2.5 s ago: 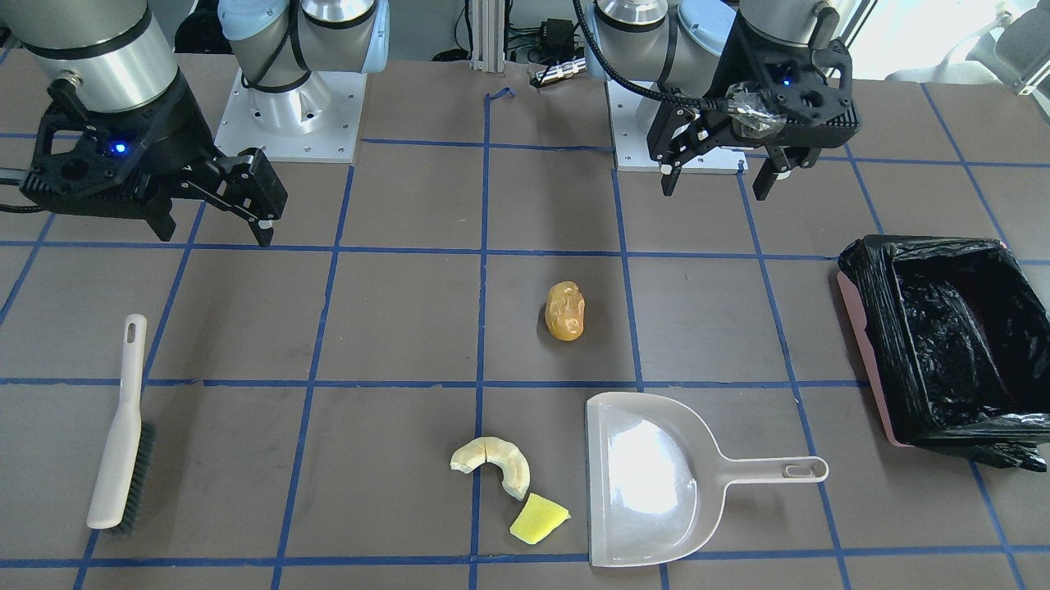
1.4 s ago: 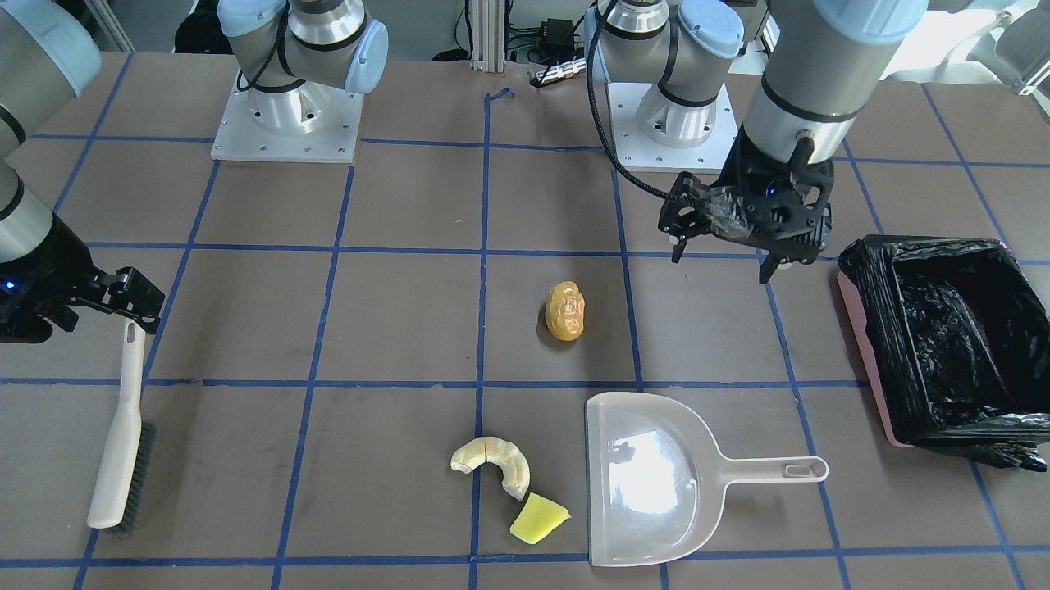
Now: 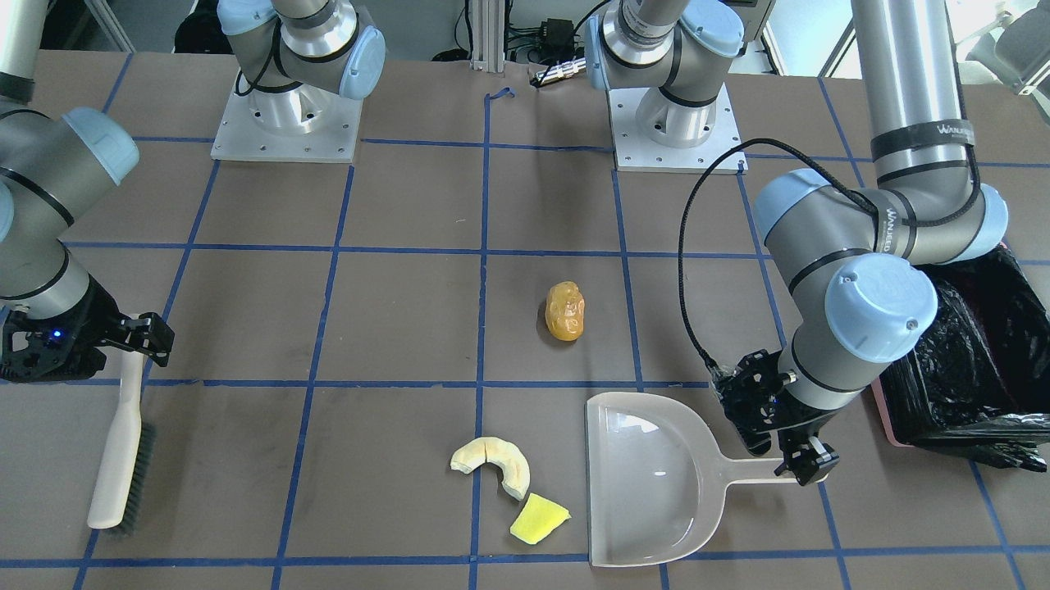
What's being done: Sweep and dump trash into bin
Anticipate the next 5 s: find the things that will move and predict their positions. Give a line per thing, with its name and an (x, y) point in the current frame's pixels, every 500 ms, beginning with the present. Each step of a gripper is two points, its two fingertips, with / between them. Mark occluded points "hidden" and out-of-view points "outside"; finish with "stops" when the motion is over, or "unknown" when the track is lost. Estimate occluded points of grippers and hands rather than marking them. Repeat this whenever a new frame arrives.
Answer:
white hand brush: (123, 436) (123, 436) (137, 438) (178, 445) (219, 451) (281, 456) (395, 457) (451, 475) (504, 462) (555, 447) (602, 432)
pale curved peel piece: (494, 461) (494, 461) (494, 461) (494, 461) (494, 461) (494, 461) (494, 461) (515, 461) (555, 461) (602, 466) (650, 472)
yellow sponge piece: (538, 520) (538, 520) (538, 520) (538, 520) (538, 520) (538, 520) (538, 520) (545, 520) (555, 522) (586, 523) (625, 521)
robot's left gripper: (777, 470)/(740, 411) (774, 496)/(753, 436) (770, 494)/(756, 447) (768, 482)/(761, 459) (768, 481)/(761, 458) stops
robot's right gripper: (164, 361)/(104, 363) (157, 361)/(106, 363) (150, 362)/(122, 362) (144, 360)/(126, 360) (188, 360)/(169, 359) (327, 366)/(308, 364) (420, 372)/(403, 371) (468, 386)/(452, 385) (520, 377)/(503, 376) (575, 364)/(559, 362) (622, 352)/(605, 350)

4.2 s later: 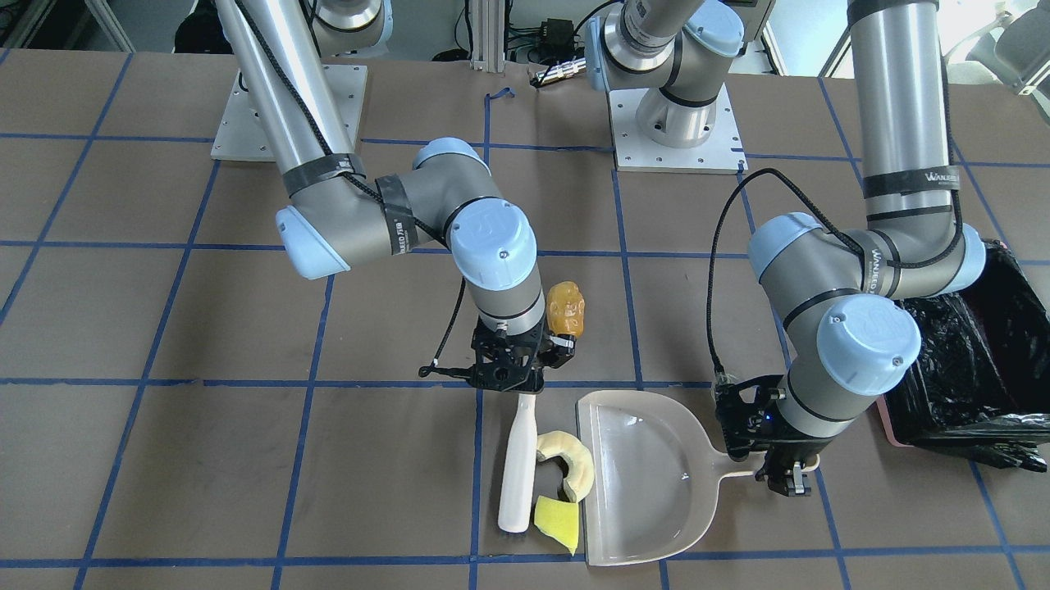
white hand brush: (520, 456) (570, 443) (588, 417) (541, 366) (494, 316) (472, 280) (508, 282) (542, 288) (568, 288) (586, 280) (575, 287)
pale plastic dustpan: (661, 475) (661, 475) (663, 459) (670, 410) (676, 362) (676, 319) (662, 297) (659, 301) (654, 306) (648, 312) (645, 315)
orange-brown potato: (564, 311) (564, 311) (564, 311) (564, 311) (564, 311) (564, 311) (567, 312) (580, 316) (594, 322) (610, 331) (613, 337)
pale curved peel piece: (568, 461) (617, 468) (652, 458) (657, 412) (662, 367) (662, 326) (649, 304) (646, 308) (647, 312) stops
yellow sponge piece: (558, 523) (598, 523) (627, 506) (633, 456) (639, 406) (638, 362) (625, 340) (624, 343) (629, 346) (640, 351) (644, 353)
robot's left gripper: (759, 479)/(753, 456) (759, 479)/(753, 456) (760, 479)/(755, 456) (772, 469)/(767, 446) (797, 400)/(792, 379) (764, 321)/(761, 302) (745, 304)/(742, 287) (740, 307)/(737, 289) (737, 311)/(734, 294) (727, 314)/(724, 297) (728, 316)/(725, 299)
robot's right gripper: (537, 370)/(521, 369) (591, 364)/(575, 361) (623, 348)/(606, 346) (567, 323)/(549, 320) (505, 254)/(489, 251) (495, 208)/(480, 205) (532, 219)/(517, 218) (565, 227)/(550, 226) (590, 223)/(575, 222) (618, 212)/(603, 211) (590, 226)/(575, 225)

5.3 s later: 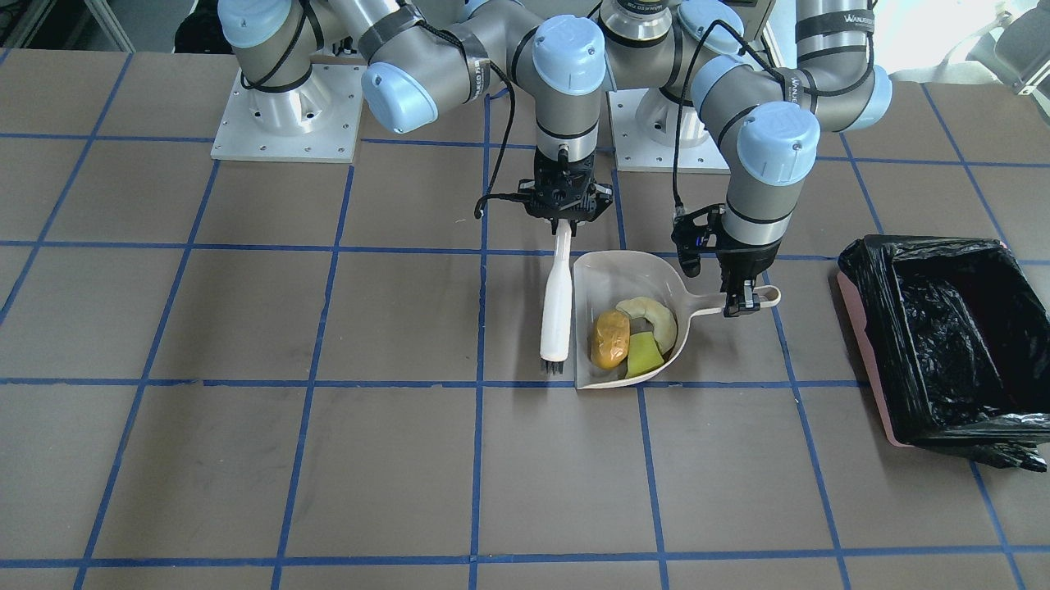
white hand brush: (558, 297) (438, 346) (319, 393) (219, 419) (119, 445) (111, 444) (118, 441) (120, 441) (125, 436) (130, 429) (130, 429)
pale plastic dustpan: (645, 315) (649, 332) (661, 347) (782, 317) (904, 287) (982, 270) (1020, 262) hidden hidden hidden (946, 479)
orange-brown potato: (610, 339) (622, 356) (641, 370) (768, 334) (895, 299) (982, 277) (997, 276) (935, 294) (903, 301) stops
pale curved peel piece: (650, 318) (659, 333) (675, 346) (792, 316) (909, 286) hidden hidden (971, 339) stops
yellow sponge piece: (643, 354) (658, 372) (679, 387) (807, 358) (935, 329) hidden hidden (983, 380) (983, 386) (984, 397) (984, 397)
robot's left gripper: (728, 316)/(724, 299) (725, 320)/(721, 303) (755, 342)/(744, 325) (872, 335)/(854, 317) (1002, 286)/(983, 269) outside outside outside outside outside outside
robot's right gripper: (570, 232)/(555, 231) (510, 261)/(494, 259) (352, 306)/(334, 304) (198, 352)/(179, 350) (144, 371)/(126, 369) (146, 364)/(128, 363) (149, 365)/(131, 364) (152, 365)/(134, 364) (157, 365)/(132, 364) (160, 365)/(117, 364) (145, 353)/(81, 351)

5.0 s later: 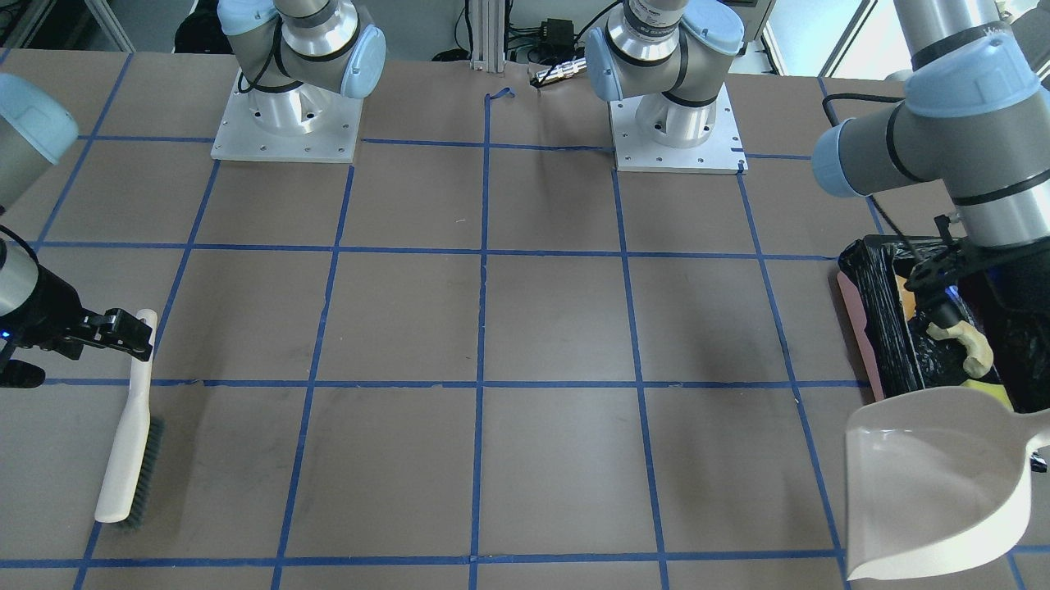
pale plastic dustpan: (952, 479) (797, 483) (739, 480) (692, 476) (666, 471) stops
robot's left gripper: outside (942, 482)/(929, 459) (795, 493)/(789, 468) (766, 485)/(761, 462) (764, 482)/(759, 459) (764, 479)/(759, 456) (771, 491)/(755, 431) (785, 415)/(743, 350) (760, 282)/(697, 235) (757, 217)/(680, 210) (747, 205)/(672, 212)
robot's right gripper: (146, 354)/(82, 352) (164, 324)/(87, 325) (226, 274)/(145, 275) (273, 221)/(188, 223) (288, 218)/(204, 222) (291, 219)/(208, 223) (290, 217)/(206, 221) (277, 186)/(188, 189) (266, 183)/(174, 185) (260, 200)/(165, 201) (261, 202)/(167, 204)

